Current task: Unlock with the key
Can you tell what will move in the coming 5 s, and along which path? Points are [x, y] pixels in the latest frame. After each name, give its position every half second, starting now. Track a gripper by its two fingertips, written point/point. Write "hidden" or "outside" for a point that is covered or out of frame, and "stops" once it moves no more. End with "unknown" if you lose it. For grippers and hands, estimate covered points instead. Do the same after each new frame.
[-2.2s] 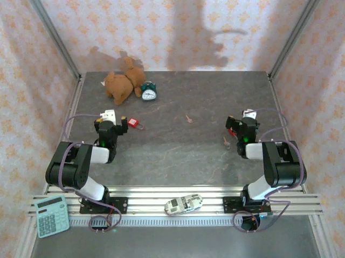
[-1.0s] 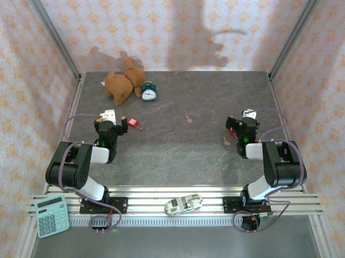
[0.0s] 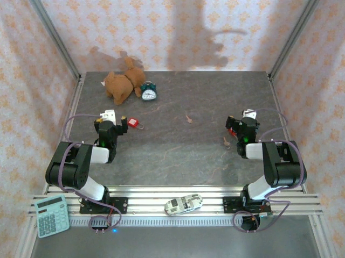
robot's left gripper: [102, 119]/[121, 118] [102, 119]/[121, 118] [100, 118]/[120, 116] [84, 72]/[104, 64] [110, 80]/[121, 69] [145, 107]/[157, 100] [147, 108]/[158, 102] stops
robot's right gripper: [233, 117]/[251, 122] [233, 117]/[251, 122] [233, 117]/[251, 122] [233, 118]/[251, 122] [248, 86]/[264, 98] [227, 124]/[239, 129] [229, 131]/[243, 134] [234, 126]/[248, 130] [225, 125]/[238, 131] [210, 126]/[223, 131] [200, 127]/[213, 131]

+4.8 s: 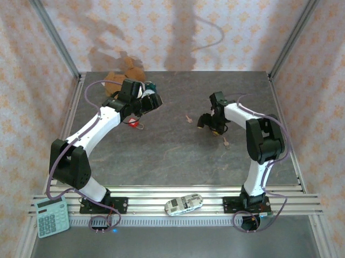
red padlock: hidden hidden hidden [215, 128] [197, 136] [193, 138] [193, 138] [184, 140] [170, 143] [165, 144] [166, 144]
robot's left gripper: [148, 108]/[160, 102] [149, 108]/[160, 102] [149, 109]/[161, 103] [149, 109]/[161, 102] [141, 103]/[153, 97] [137, 100]/[149, 94] [138, 101]/[150, 95] [136, 101]/[148, 94] [126, 97]/[137, 89] [125, 97]/[136, 88] [132, 104]/[143, 95]
robot's right gripper: [201, 127]/[214, 132] [206, 123]/[220, 126] [209, 126]/[220, 127] [211, 125]/[219, 125] [171, 143]/[179, 141] [186, 130]/[200, 129] [191, 134]/[200, 135] [186, 135]/[193, 135] [161, 140]/[171, 140] [169, 126]/[182, 126] [178, 126]/[191, 127]

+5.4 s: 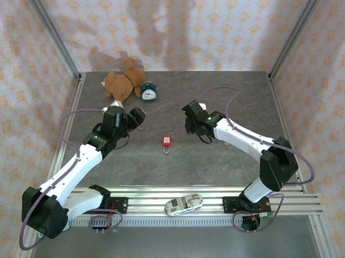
robot's left gripper: [131, 121]/[142, 112] [130, 136]/[139, 128] [133, 139]/[142, 131] [133, 138]/[142, 130] [133, 139]/[142, 131] [137, 129]/[148, 123] [168, 136]/[181, 145] [182, 135]/[192, 150] [185, 136]/[193, 148] [183, 134]/[190, 143] [187, 134]/[191, 140]
robot's right gripper: [191, 126]/[196, 127] [190, 121]/[194, 122] [189, 121]/[193, 122] [189, 121]/[192, 121] [191, 122]/[192, 122] [195, 115]/[195, 115] [197, 119]/[198, 119] [203, 123]/[203, 123] [196, 126]/[196, 126] [192, 127]/[193, 127] [191, 129]/[192, 129]

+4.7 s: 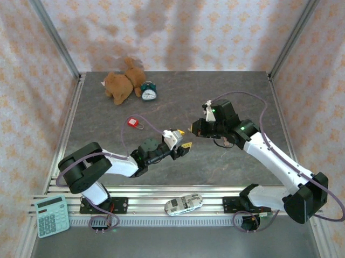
robot's left gripper: [184, 133]/[191, 142] [187, 134]/[191, 140] [189, 135]/[190, 136] [190, 136]/[190, 137] [189, 138]/[189, 138] [188, 133]/[188, 133] [186, 134]/[186, 134] [187, 137]/[187, 137] [187, 138]/[187, 138] [181, 133]/[183, 136] [140, 115]/[152, 113]
robot's right gripper: [192, 129]/[192, 129] [191, 129]/[192, 129] [191, 131]/[192, 131] [194, 130]/[194, 130] [196, 131]/[196, 131] [199, 125]/[207, 126] [189, 129]/[197, 127] [187, 129]/[191, 128] [186, 131]/[187, 131] [192, 127]/[193, 127] [198, 125]/[199, 125]

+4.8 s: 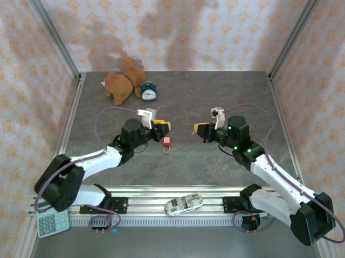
red padlock: [167, 144] [167, 144] [167, 144] [167, 144] [165, 144] [164, 143] [160, 143] [158, 141] stops
small brass key: [194, 133] [196, 132] [199, 132] [202, 132] stops
robot's left gripper: [164, 122]/[170, 124] [137, 120]/[148, 117] [148, 136]/[160, 135] [159, 140]/[170, 142] [160, 141]/[171, 145] [157, 140]/[168, 143] [154, 142]/[165, 144] [153, 139]/[163, 142] [152, 140]/[161, 143] stops
robot's right gripper: [196, 126]/[196, 126] [199, 125]/[199, 125] [202, 125]/[202, 125] [204, 125]/[205, 125] [206, 125]/[206, 125] [206, 125]/[206, 125] [206, 125]/[207, 125] stops

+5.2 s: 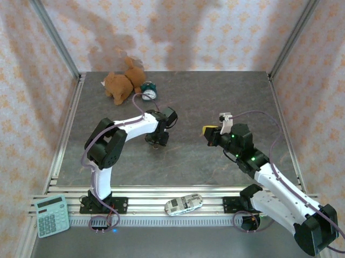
red padlock: [156, 141] [156, 141] [156, 141] [156, 141] [158, 142] [161, 145] hidden [183, 144] stops
small brass key: [202, 134] [202, 134] [202, 134] [202, 134] [202, 134] [201, 134] [198, 135] [194, 136] [192, 139] stops
robot's left gripper: [153, 140]/[161, 143] [152, 139]/[161, 143] [154, 140]/[161, 143] [154, 141]/[161, 143] [155, 141]/[161, 143] [167, 142]/[172, 145] [176, 141]/[181, 146] [180, 143]/[186, 149] stops
robot's right gripper: [205, 128]/[205, 128] [205, 128]/[205, 127] [204, 128]/[205, 128] [205, 128]/[205, 128] [205, 128]/[205, 128] [203, 129]/[204, 129] [197, 130]/[198, 130] [196, 130]/[196, 130] [194, 133]/[195, 133] [193, 135]/[194, 135] [192, 135]/[193, 135]

